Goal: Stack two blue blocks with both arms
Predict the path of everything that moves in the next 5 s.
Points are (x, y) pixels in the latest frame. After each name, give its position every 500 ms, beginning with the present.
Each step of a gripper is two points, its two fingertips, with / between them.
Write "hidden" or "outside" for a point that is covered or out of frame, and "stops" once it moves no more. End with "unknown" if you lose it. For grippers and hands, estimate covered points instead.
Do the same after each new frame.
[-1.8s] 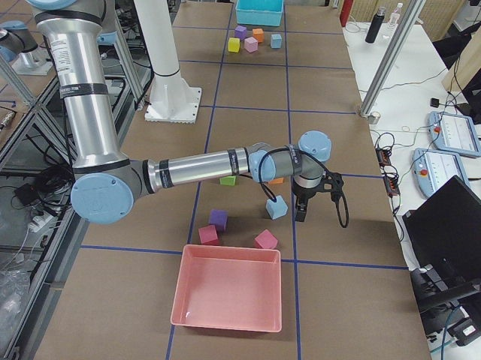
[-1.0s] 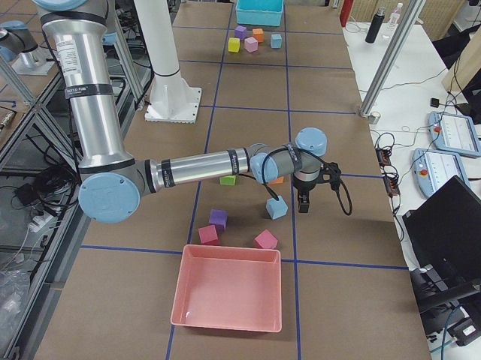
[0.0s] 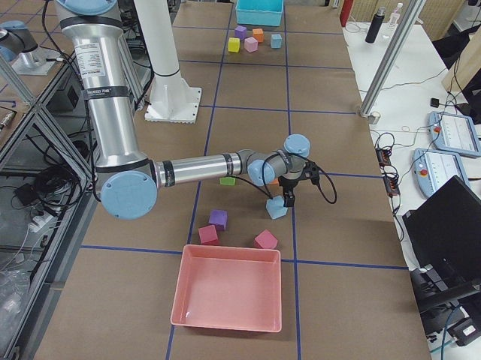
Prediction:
light blue block: (277, 208) (277, 208) (277, 208) (277, 208) (277, 208) (281, 191) (283, 162) (279, 131) (275, 101) (266, 98) (256, 95)
robot's left gripper: outside outside outside outside outside outside outside (280, 5)/(282, 11) (284, 18)/(286, 25) (283, 29)/(285, 36) (281, 35)/(283, 42)
robot's right gripper: (281, 187)/(286, 205) (280, 188)/(286, 207) (278, 195)/(286, 213) (275, 195)/(283, 212) (273, 200)/(280, 214) (275, 196)/(281, 207) (287, 149)/(291, 160) (284, 117)/(287, 126) (274, 97)/(275, 106) (260, 92)/(259, 100) (255, 92)/(255, 100)

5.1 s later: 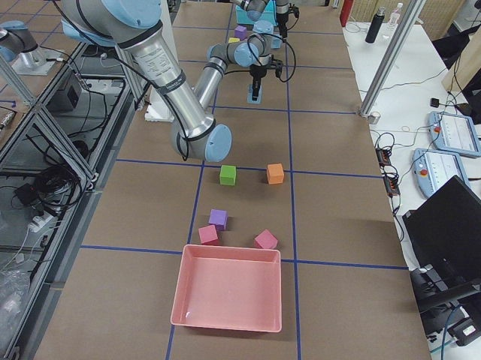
light blue block: (255, 94) (253, 96) (254, 98) (258, 101) (261, 104) (263, 104) (265, 104) (266, 105) stops
robot's right gripper: (255, 92)/(254, 100) (253, 93)/(252, 101) (252, 96)/(251, 104) (258, 101)/(257, 109) (262, 102)/(262, 109) (264, 104)/(264, 111) (265, 102)/(265, 109) (266, 98)/(265, 109) (270, 92)/(268, 103) (277, 91)/(275, 103) (284, 110)/(285, 125)

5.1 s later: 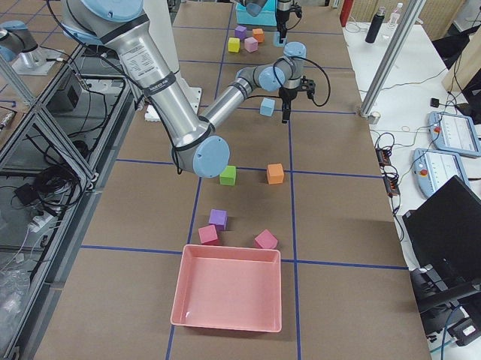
light blue block: (280, 39) (275, 55) (272, 72) (270, 88) (269, 95) stops
robot's left gripper: (279, 37)/(281, 42) (272, 53)/(276, 58) (268, 75)/(272, 81) (266, 89)/(270, 96) (265, 95)/(270, 101) (266, 96)/(270, 102) (266, 92)/(271, 101) (278, 61)/(283, 71) (289, 16)/(291, 24) outside outside
robot's right gripper: (286, 114)/(287, 128) (300, 142)/(303, 158) (307, 166)/(313, 183) (308, 175)/(314, 193) (307, 177)/(313, 196) (307, 177)/(313, 196) (307, 178)/(313, 196) (306, 178)/(312, 197) (308, 178)/(313, 197) (310, 188)/(313, 210) (299, 189)/(303, 212)

